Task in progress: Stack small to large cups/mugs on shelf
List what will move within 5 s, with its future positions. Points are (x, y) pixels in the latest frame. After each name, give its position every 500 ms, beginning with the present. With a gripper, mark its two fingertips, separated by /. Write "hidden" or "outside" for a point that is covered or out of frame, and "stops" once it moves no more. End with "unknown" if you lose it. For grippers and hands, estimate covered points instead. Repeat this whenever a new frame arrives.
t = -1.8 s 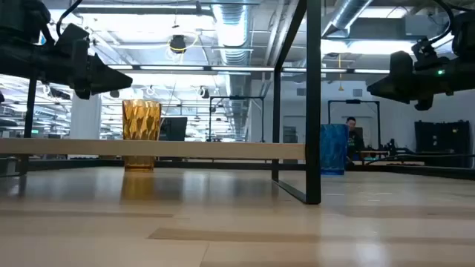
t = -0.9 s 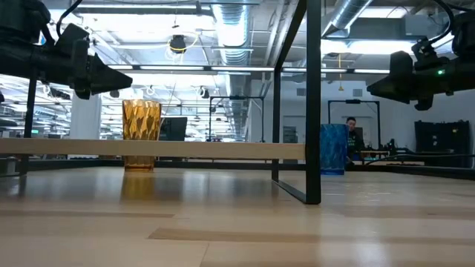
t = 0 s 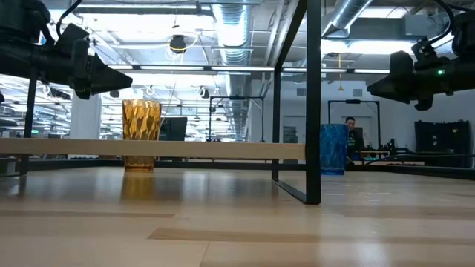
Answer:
robot's right gripper: (366, 90)/(371, 94) (366, 90)/(371, 94) (366, 90)/(371, 94) (366, 90)/(371, 94) (366, 90)/(371, 94) (366, 90)/(371, 94) (366, 90)/(371, 94) (366, 90)/(371, 94) (366, 90)/(371, 94) (367, 89)/(371, 94) (373, 38)/(376, 43)

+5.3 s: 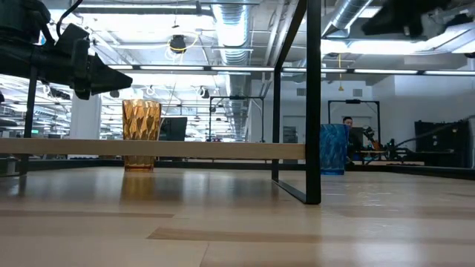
blue faceted cup: (332, 149) (332, 149) (332, 149) (332, 149) (332, 149) (330, 149) (327, 143) (299, 100) (260, 42) (239, 24) (228, 41)
robot's right gripper: (359, 31)/(363, 34) (336, 57)/(339, 60) (320, 91)/(325, 93) (315, 115)/(320, 116) (314, 129)/(318, 130) (315, 134)/(315, 135) (316, 134)/(316, 134) (290, 85)/(290, 85) (258, 9)/(258, 9) outside (229, 2)/(229, 2)

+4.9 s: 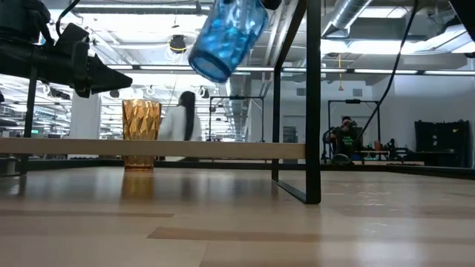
blue faceted cup: (229, 38) (226, 53) (228, 71) (231, 81) (232, 85) (231, 88) (232, 91) (228, 91) stops
robot's right gripper: outside (219, 5)/(219, 5) (224, 25)/(224, 25) (223, 35)/(223, 35) (225, 37)/(225, 37) (220, 54)/(220, 54) (221, 56)/(225, 61) (212, 53)/(215, 59) (207, 50)/(212, 58) (199, 40)/(213, 62) outside/(198, 12)

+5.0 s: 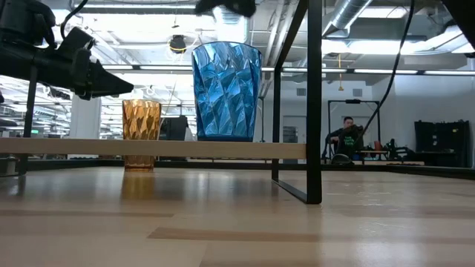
robot's left gripper: (132, 90)/(133, 88) (132, 90)/(133, 88) (132, 90)/(133, 88) (131, 88)/(133, 85) (129, 88)/(132, 86) (127, 89)/(131, 87) (127, 89)/(130, 87) (126, 89)/(130, 87) (127, 75)/(131, 72) (120, 45)/(121, 41) outside
robot's right gripper: outside/(198, 12) outside outside outside outside outside/(333, 5) (325, 42)/(330, 53) (353, 62)/(358, 73) (361, 70)/(367, 82) stops

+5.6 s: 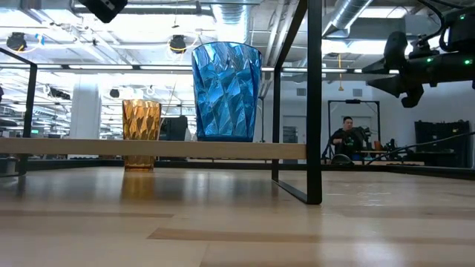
tall dark gray cup: hidden hidden hidden hidden hidden hidden hidden hidden (55, 44) (137, 59) (133, 71)
robot's left gripper: outside outside outside outside outside outside outside outside (91, 13)/(91, 13) (135, 58)/(135, 58) (127, 67)/(127, 67)
robot's right gripper: (363, 70)/(368, 83) (362, 72)/(368, 85) (361, 86)/(368, 98) (360, 88)/(367, 101) (360, 89)/(367, 103) (360, 89)/(367, 103) (360, 90)/(367, 103) (361, 93)/(368, 106) (361, 94)/(368, 107) stops

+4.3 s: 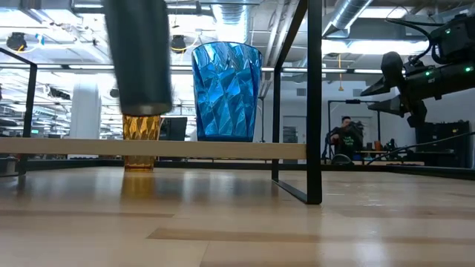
tall dark gray cup: (140, 52) (134, 69) (130, 73) (126, 78) (122, 82) stops
robot's left gripper: (142, 40)/(142, 40) (138, 56)/(138, 56) (126, 77)/(126, 77) (132, 68)/(132, 68) (133, 68)/(133, 68) (134, 70)/(133, 69) (128, 61)/(126, 54) (144, 26)/(144, 22) (141, 28)/(142, 27) (139, 59)/(142, 57) (127, 97)/(132, 96)

